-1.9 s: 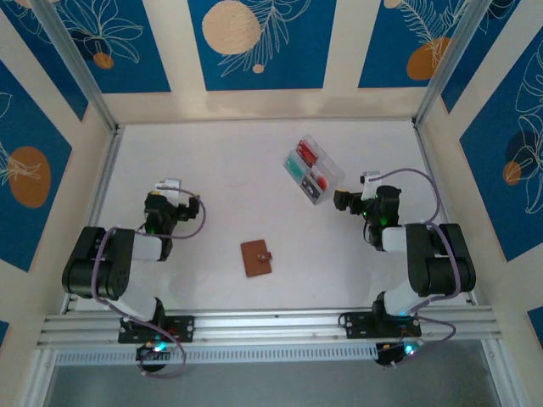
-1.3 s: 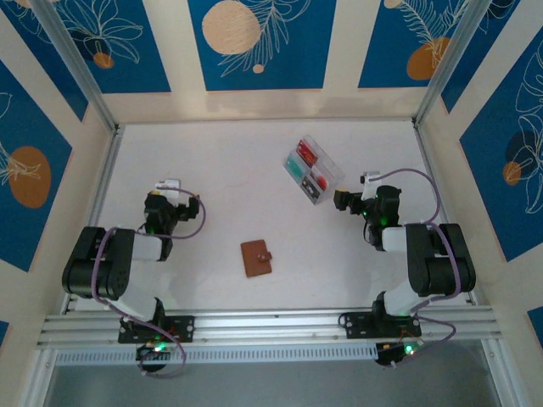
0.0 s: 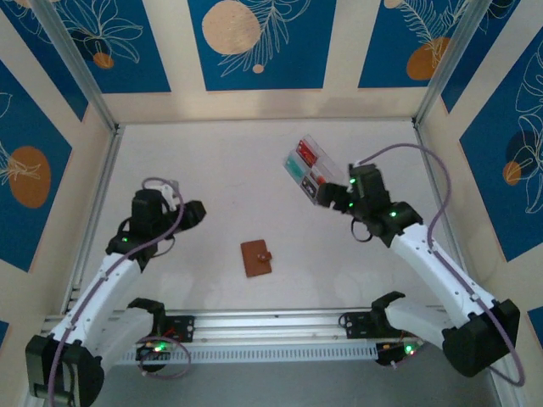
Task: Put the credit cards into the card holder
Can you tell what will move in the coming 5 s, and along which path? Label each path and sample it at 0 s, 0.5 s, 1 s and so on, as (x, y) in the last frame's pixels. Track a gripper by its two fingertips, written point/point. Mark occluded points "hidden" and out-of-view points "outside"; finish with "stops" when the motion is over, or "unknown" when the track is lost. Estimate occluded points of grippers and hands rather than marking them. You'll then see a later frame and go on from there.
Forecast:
robot's left gripper: (193, 211)/(203, 207) (238, 241)/(243, 239) (243, 247)/(248, 245) (244, 248)/(248, 247) (246, 248)/(249, 248) (246, 248)/(250, 248) (247, 249)/(250, 248) (248, 249)/(250, 249) (248, 249)/(250, 249) (248, 250)/(250, 249) (236, 254)/(245, 253)
robot's right gripper: (325, 191)/(352, 196) (275, 246)/(290, 241) (259, 257)/(276, 249) (269, 255)/(284, 249) (281, 247)/(290, 245) (253, 245)/(254, 245) (270, 250)/(278, 251) (262, 251)/(271, 252) (265, 251)/(270, 251) (261, 248)/(262, 248) (286, 243)/(286, 243)

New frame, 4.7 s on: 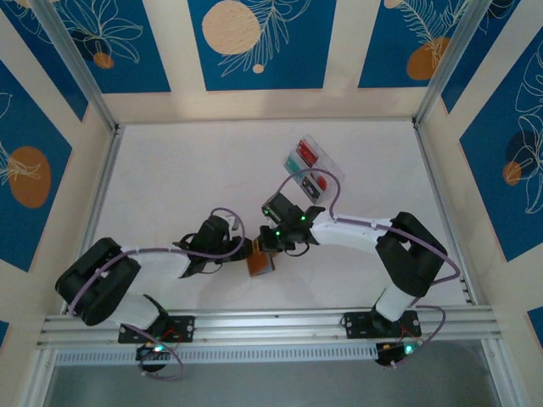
brown leather card holder: (260, 257) (270, 256) (279, 256) (288, 255) (298, 255) (308, 254) (308, 254) (297, 255) (279, 258) stops
robot's left gripper: (248, 249)/(253, 248) (229, 256)/(239, 255) (220, 267)/(229, 266) (229, 261)/(237, 260) (261, 254)/(261, 254) (282, 248)/(282, 248) (286, 250)/(286, 250) (274, 249)/(275, 249) (256, 246)/(256, 246) stops
robot's right gripper: (262, 247)/(262, 247) (290, 246)/(290, 246) (264, 251)/(270, 249) (265, 253)/(280, 254) (279, 252)/(282, 253) (289, 252)/(289, 252) (295, 242)/(298, 243) (310, 244)/(314, 245) (294, 250)/(302, 251) (281, 242)/(289, 240) (283, 247)/(294, 245)

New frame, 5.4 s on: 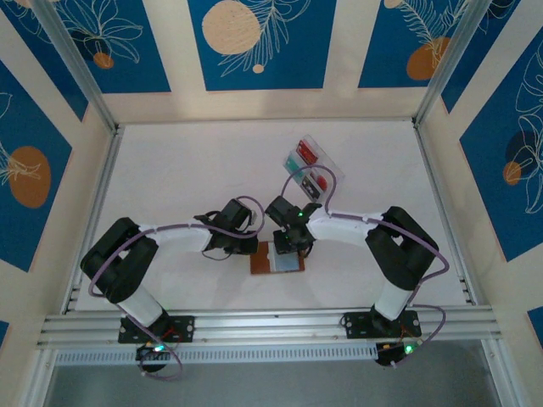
brown leather card holder: (277, 257) (277, 257) (277, 258) (277, 258) (275, 259) (273, 260) (273, 260) (272, 261) (269, 256) (265, 250) (265, 250)
robot's left gripper: (254, 248)/(255, 248) (255, 249)/(255, 249) (258, 249)/(258, 249) (257, 249)/(258, 249) (257, 249)/(258, 249) (251, 255)/(253, 254) (233, 247)/(237, 246) (241, 251)/(241, 251) (240, 261)/(240, 261) (254, 266)/(254, 266) (253, 254)/(253, 254)
robot's right gripper: (283, 248)/(293, 246) (283, 248)/(284, 248) (274, 248)/(275, 247) (264, 253)/(275, 254) (260, 260)/(276, 260) (253, 260)/(269, 261) (243, 255)/(256, 258) (243, 256)/(251, 258) (247, 246)/(251, 248) (246, 240)/(250, 242) (247, 240)/(251, 242)

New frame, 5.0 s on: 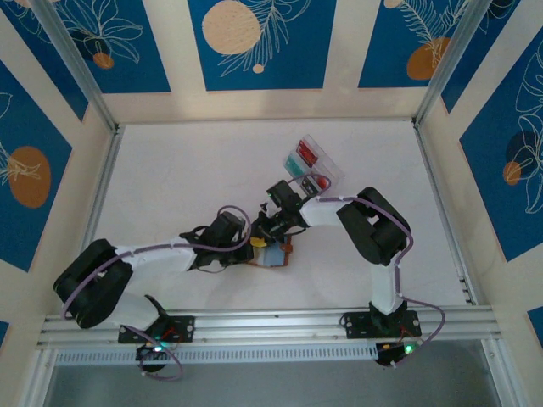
robot's right gripper: (248, 240)/(252, 242) (243, 230)/(252, 234) (281, 175)/(300, 178) (321, 179)/(341, 174) (324, 178)/(341, 172) (328, 172)/(339, 167) (327, 170)/(337, 166) (324, 172)/(332, 168) (326, 170)/(332, 168) (329, 169)/(332, 168) (332, 162)/(332, 162)

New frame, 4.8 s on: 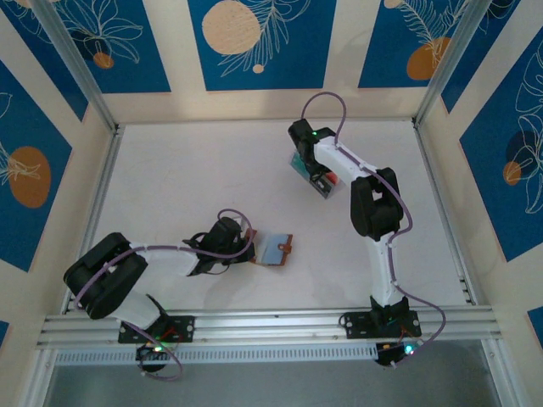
robot's right gripper: (330, 167)/(331, 167) (330, 163)/(333, 161) (327, 170)/(333, 167) (332, 167)/(335, 166) (333, 166)/(335, 165) (335, 166)/(337, 165) (335, 167)/(335, 167) (335, 167)/(335, 167) (328, 172)/(333, 171) (328, 178)/(336, 178) (326, 176)/(334, 177)

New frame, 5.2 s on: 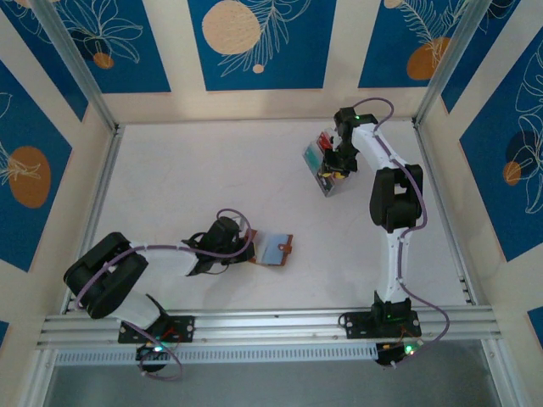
brown leather card holder: (267, 248) (267, 248) (267, 248) (264, 249) (253, 251) stops
clear plastic stand with cards: (330, 163) (330, 163) (329, 165) (327, 170) (311, 178) (294, 185) stops
robot's left gripper: (253, 251)/(253, 251) (253, 251)/(253, 251) (253, 251)/(253, 251) (246, 253)/(246, 253) (233, 255)/(233, 255) (231, 236)/(231, 236) (258, 221)/(258, 221) (262, 209)/(262, 209) (274, 202)/(274, 202) (279, 201)/(279, 201) (278, 199)/(278, 199)
robot's right gripper: (325, 176)/(333, 177) (328, 176)/(332, 177) (329, 176)/(330, 177) (326, 181)/(327, 181) (305, 188)/(306, 188) (290, 197)/(290, 197) (288, 195)/(292, 195) (286, 196)/(290, 196) (282, 196)/(286, 197) stops

